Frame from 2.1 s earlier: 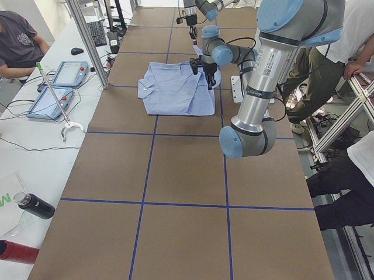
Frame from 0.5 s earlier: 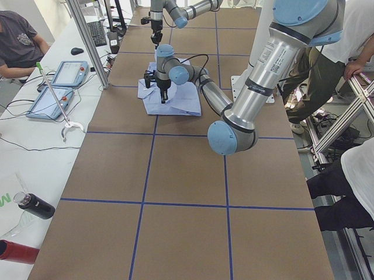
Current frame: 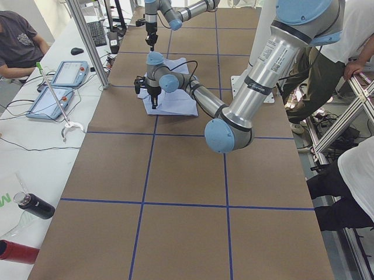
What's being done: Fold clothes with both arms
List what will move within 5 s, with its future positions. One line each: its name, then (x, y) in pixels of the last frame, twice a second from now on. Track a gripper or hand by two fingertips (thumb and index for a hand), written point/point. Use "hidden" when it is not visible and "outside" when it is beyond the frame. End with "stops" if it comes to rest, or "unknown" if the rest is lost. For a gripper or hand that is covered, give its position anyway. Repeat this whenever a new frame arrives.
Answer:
light blue shirt: (168, 88) (168, 88) (168, 88) (168, 88) (168, 88) (168, 89) (168, 89) (168, 89) (168, 89) (169, 88) (177, 83)
robot's left gripper: (155, 109)/(155, 108) (151, 109)/(151, 109) (150, 112)/(150, 111) (147, 115)/(147, 107) (147, 115)/(147, 103) (153, 107)/(152, 96) (155, 104)/(154, 93) stops
robot's right gripper: (153, 51)/(153, 51) (153, 52)/(153, 52) (153, 53)/(153, 53) (153, 55)/(154, 54) (151, 55)/(156, 52) (166, 57)/(170, 53) (182, 60)/(185, 55) (185, 63)/(188, 58) (184, 62)/(186, 57) (185, 61)/(185, 60) (188, 57)/(188, 57)

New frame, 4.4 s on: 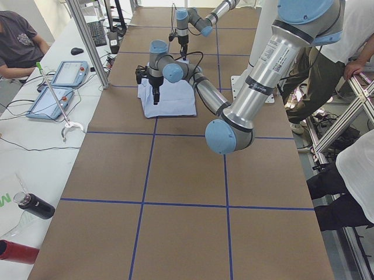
light blue shirt: (168, 89) (175, 84) (182, 80) (192, 76) (198, 74) stops
robot's left gripper: (155, 105)/(154, 93) (155, 104)/(154, 93) (156, 103)/(154, 92) (158, 102)/(157, 90) (165, 101)/(164, 89) (180, 97)/(178, 86) (194, 94)/(190, 83) (197, 102)/(194, 92) (198, 105)/(194, 96) (198, 106)/(194, 98) (197, 106)/(195, 100)
robot's right gripper: (184, 61)/(185, 60) (186, 59)/(186, 59) (202, 49)/(202, 49) (225, 47)/(225, 47) (232, 48)/(232, 47) (204, 43)/(207, 41) (192, 37)/(195, 37) stops

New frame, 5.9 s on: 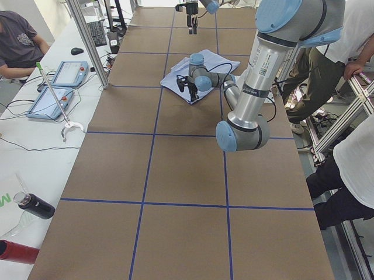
light blue shirt: (198, 76) (194, 79) (190, 82) (184, 82) (179, 84) (174, 85) (171, 86) stops
human hand: (352, 76)/(345, 80) (352, 76)/(345, 80) (352, 76)/(345, 80) (352, 76)/(345, 80) (352, 76)/(345, 80) (352, 76)/(345, 80) (352, 76)/(345, 80) (352, 76)/(345, 80) (352, 76)/(345, 80) (352, 76)/(345, 80) (356, 65)/(351, 69)
robot's left gripper: (193, 101)/(193, 101) (179, 105)/(178, 105) (163, 101)/(163, 101) (149, 92)/(149, 92) (134, 88)/(134, 88) (131, 88)/(130, 85) (135, 89)/(134, 77) (149, 100)/(149, 87) (154, 105)/(153, 92) stops
robot's right gripper: (191, 35)/(195, 35) (189, 34)/(193, 34) (187, 32)/(191, 32) (185, 31)/(189, 32) (183, 30)/(187, 31) (182, 35)/(185, 35) (176, 48)/(178, 45) (175, 65)/(177, 60) (177, 75)/(178, 69) (178, 73)/(178, 66) (176, 68)/(176, 60)

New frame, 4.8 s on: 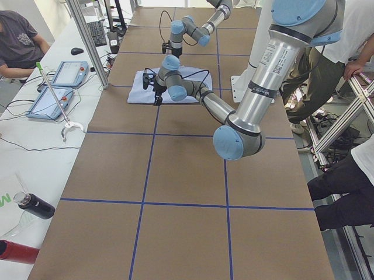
human hand: (352, 76)/(345, 80) (361, 49)/(359, 53) outside outside outside outside outside outside outside outside outside
robot's left gripper: (155, 105)/(154, 92) (155, 104)/(154, 91) (159, 100)/(158, 87) (188, 93)/(183, 80) (209, 95)/(203, 84) (213, 103)/(207, 92) (215, 104)/(210, 95) (214, 102)/(211, 96) (211, 101)/(209, 97) (210, 99)/(209, 98) (210, 96)/(209, 96)
robot's right gripper: (176, 70)/(177, 62) (176, 64)/(176, 56) (178, 61)/(178, 53) (191, 58)/(191, 52) (195, 57)/(196, 52) (195, 58)/(196, 52) (196, 57)/(197, 52) (196, 55)/(197, 51) (195, 55)/(196, 50) (195, 55)/(197, 50) (197, 57)/(199, 52)

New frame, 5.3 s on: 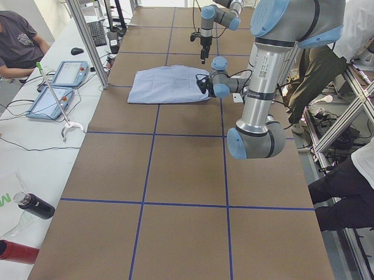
light blue shirt: (170, 86) (170, 86) (170, 86) (170, 86) (170, 86) (170, 86) (170, 86) (171, 85) (172, 85) (177, 84) (190, 83)
robot's left gripper: (209, 96)/(209, 96) (209, 96)/(209, 96) (209, 97)/(208, 97) (209, 97)/(208, 97) (209, 97)/(208, 97) (208, 97)/(208, 97) (208, 97)/(208, 97) (208, 97)/(208, 97) (208, 96)/(208, 96) (214, 91)/(214, 90) (227, 83)/(227, 83)
robot's right gripper: (202, 63)/(205, 58) (206, 68)/(210, 63) (205, 71)/(210, 66) (203, 74)/(209, 70) (202, 76)/(208, 71) (203, 76)/(209, 71) (204, 75)/(207, 73) (205, 74)/(205, 74) (205, 71)/(205, 71) (211, 67)/(211, 67) (226, 59)/(226, 59)

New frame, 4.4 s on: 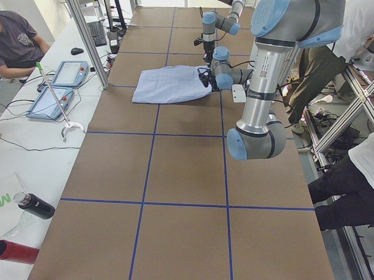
light blue shirt: (174, 85) (187, 84) (200, 83) (205, 83) (201, 85) (199, 86) stops
robot's left gripper: (212, 92)/(212, 92) (223, 86)/(223, 85) (239, 75)/(239, 75) (229, 66)/(229, 66) (213, 76)/(213, 76) (198, 83)/(198, 83) (189, 93)/(189, 92) (186, 96)/(186, 96) (183, 96)/(181, 93) (177, 101)/(171, 90) (175, 107)/(171, 95)
robot's right gripper: (208, 68)/(209, 68) (223, 62)/(223, 61) (228, 49)/(228, 49) (221, 46)/(221, 46) (208, 54)/(209, 54) (198, 62)/(198, 61) (192, 68)/(192, 67) (188, 69)/(189, 69) (183, 69)/(189, 66) (187, 70)/(194, 65) (198, 78)/(201, 71)

